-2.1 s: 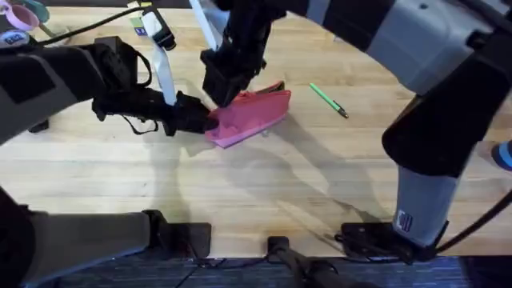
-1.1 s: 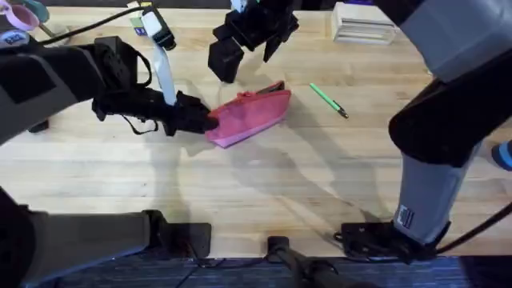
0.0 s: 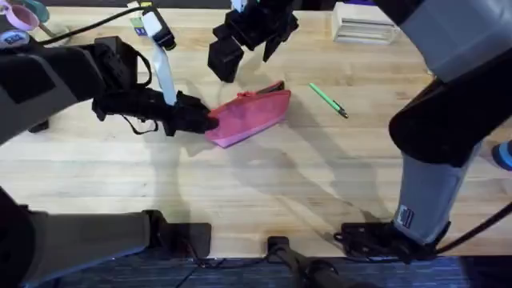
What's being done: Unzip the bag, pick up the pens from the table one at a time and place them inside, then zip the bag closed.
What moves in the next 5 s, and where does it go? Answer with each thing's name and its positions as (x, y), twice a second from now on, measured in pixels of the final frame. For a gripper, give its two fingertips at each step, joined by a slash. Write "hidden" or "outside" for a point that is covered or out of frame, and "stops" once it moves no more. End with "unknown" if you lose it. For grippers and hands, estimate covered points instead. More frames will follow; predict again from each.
robot's right gripper: (228, 76)/(261, 57) (233, 90)/(264, 71) (227, 99)/(256, 82) (231, 101)/(249, 90) (241, 95)/(241, 94) (239, 93)/(239, 93) (237, 94)/(237, 94) (222, 87)/(222, 87) (213, 95)/(213, 95) (198, 108)/(199, 108) (210, 100)/(241, 80)

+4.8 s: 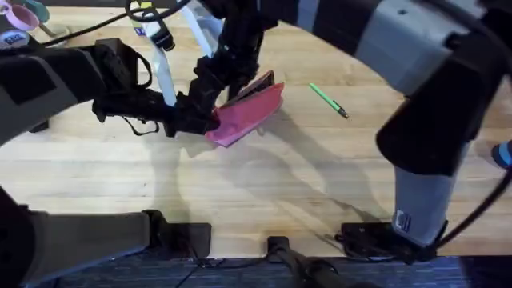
robot's left gripper: (220, 121)/(220, 121) (220, 120)/(220, 120) (215, 103)/(228, 126) (198, 77)/(215, 104) (189, 64)/(209, 94) (172, 60)/(195, 87) (165, 53)/(189, 81) stops
robot's right gripper: (206, 111)/(224, 100) (235, 66)/(268, 49) (238, 67)/(268, 46) (246, 65)/(266, 30) (244, 73)/(246, 28) (250, 68)/(237, 19) (259, 61)/(245, 15) (250, 43)/(250, 43) (252, 64)/(252, 64) (247, 73)/(247, 73) (246, 86)/(246, 86)

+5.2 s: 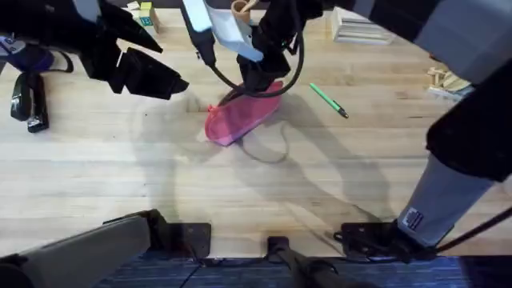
robot's right gripper: (244, 88)/(243, 88) (242, 95)/(241, 93) (249, 111)/(235, 79) (254, 114)/(240, 83) (263, 101)/(252, 64) (285, 72)/(286, 30) (311, 79)/(322, 42) (332, 75)/(351, 48) (334, 80)/(354, 55) (327, 85)/(348, 64) (319, 92)/(341, 76)

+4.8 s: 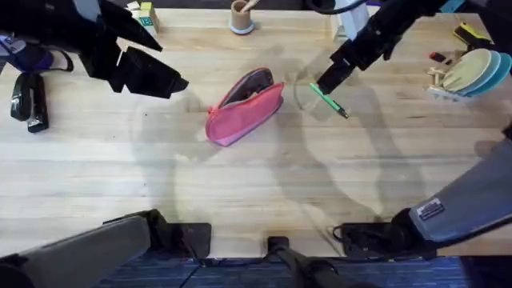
green pen: (329, 100) (329, 100) (329, 100) (329, 100) (327, 100) (323, 97) (309, 86) (294, 75) hidden hidden hidden
robot's left gripper: (163, 48)/(188, 78) (163, 48)/(188, 78) (163, 48)/(188, 78) (163, 48)/(188, 78) (163, 48)/(188, 78) (162, 48)/(188, 78) (162, 46)/(187, 76) (162, 46)/(187, 76) (157, 49)/(183, 80) (154, 52)/(180, 83) (159, 59)/(177, 99)
robot's right gripper: (322, 90)/(344, 72) (318, 93)/(341, 78) (314, 96)/(337, 82) (312, 100)/(335, 86) (319, 96)/(325, 92) (321, 92)/(321, 92) (326, 61)/(326, 61) (297, 65)/(297, 64) (267, 79)/(267, 79) (255, 83)/(255, 83) (245, 98)/(245, 98)

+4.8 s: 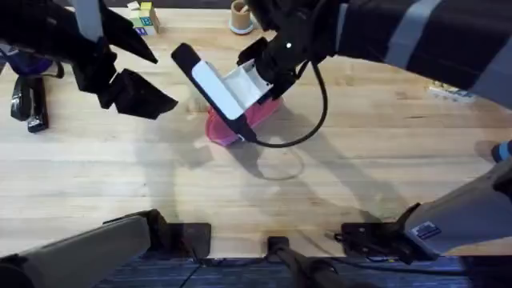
robot's left gripper: (159, 61)/(178, 98) (160, 59)/(176, 99) (160, 59)/(176, 100) (160, 59)/(177, 100) (137, 55)/(155, 98) (152, 83)/(165, 123) (165, 99)/(179, 132) (171, 103)/(183, 133) stops
robot's right gripper: (246, 91)/(246, 91) (239, 103)/(239, 103) (248, 121)/(222, 92) (248, 119)/(225, 87) (244, 102)/(246, 62) (251, 98)/(267, 62) (238, 93)/(260, 56) (238, 103)/(262, 68) (213, 113)/(235, 73) (195, 113)/(217, 78) (189, 124)/(209, 92)

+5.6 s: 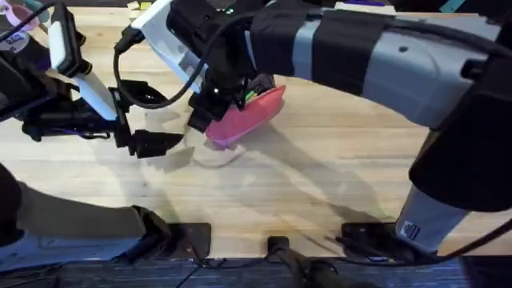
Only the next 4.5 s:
robot's left gripper: (171, 103)/(183, 132) (171, 103)/(183, 132) (172, 104)/(184, 133) (172, 99)/(185, 125) (193, 98)/(203, 123) (213, 98)/(219, 117) (216, 105)/(216, 105) stops
robot's right gripper: (200, 122)/(207, 111) (202, 116)/(202, 116) (202, 108)/(202, 108) (199, 94)/(199, 94) (197, 90)/(198, 90) (198, 90)/(198, 90) (200, 88)/(200, 88) (224, 79)/(224, 79) (247, 70)/(247, 70) (279, 55)/(279, 55)

